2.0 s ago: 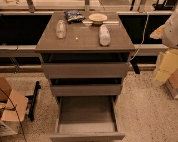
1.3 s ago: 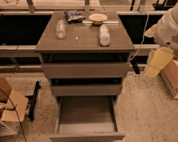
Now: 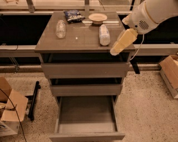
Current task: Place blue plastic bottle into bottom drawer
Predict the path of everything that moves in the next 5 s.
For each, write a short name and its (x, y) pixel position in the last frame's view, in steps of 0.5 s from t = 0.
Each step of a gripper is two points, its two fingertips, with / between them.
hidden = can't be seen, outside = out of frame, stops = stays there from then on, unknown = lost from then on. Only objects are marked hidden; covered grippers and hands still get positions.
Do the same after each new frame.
blue-labelled plastic bottle: (105, 35) (105, 35) (105, 35) (105, 35) (105, 35) (105, 35) (105, 35) (105, 33) (105, 32) (108, 29) (111, 28)
robot gripper with yellow fingers: (113, 53)/(114, 48) (102, 44)/(104, 40) (96, 42)/(99, 38) (95, 42)/(98, 38) (93, 44)/(96, 40) (93, 45)/(96, 41) (97, 42)/(100, 37) (101, 40)/(105, 34) (104, 40)/(107, 33) (109, 35)/(111, 28) (114, 34)/(116, 27)

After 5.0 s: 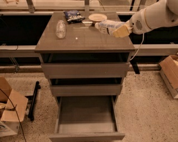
blue-labelled plastic bottle: (111, 28) (100, 46) (95, 53) (83, 68) (77, 85) (78, 86) (80, 88) (83, 89) (83, 90) (84, 94) (84, 99)
robot gripper with yellow fingers: (114, 34)/(116, 27) (108, 55)/(110, 44) (104, 63)/(107, 51) (93, 76)/(95, 65) (86, 91)/(87, 82) (87, 92)/(88, 84) (88, 94)/(89, 86) (91, 94)/(91, 87) (90, 95)/(91, 88) (91, 99)/(91, 92) (91, 103)/(92, 97)

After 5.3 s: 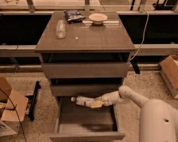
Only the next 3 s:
blue-labelled plastic bottle: (85, 102) (84, 107) (83, 108) (85, 111) (87, 116) (88, 123) (89, 125)
robot gripper with yellow fingers: (91, 106)/(92, 100) (90, 111)/(91, 106) (89, 112)/(90, 107) (91, 114)/(92, 110) (91, 117)/(92, 114) (91, 120)/(91, 118) (92, 122)/(91, 120)

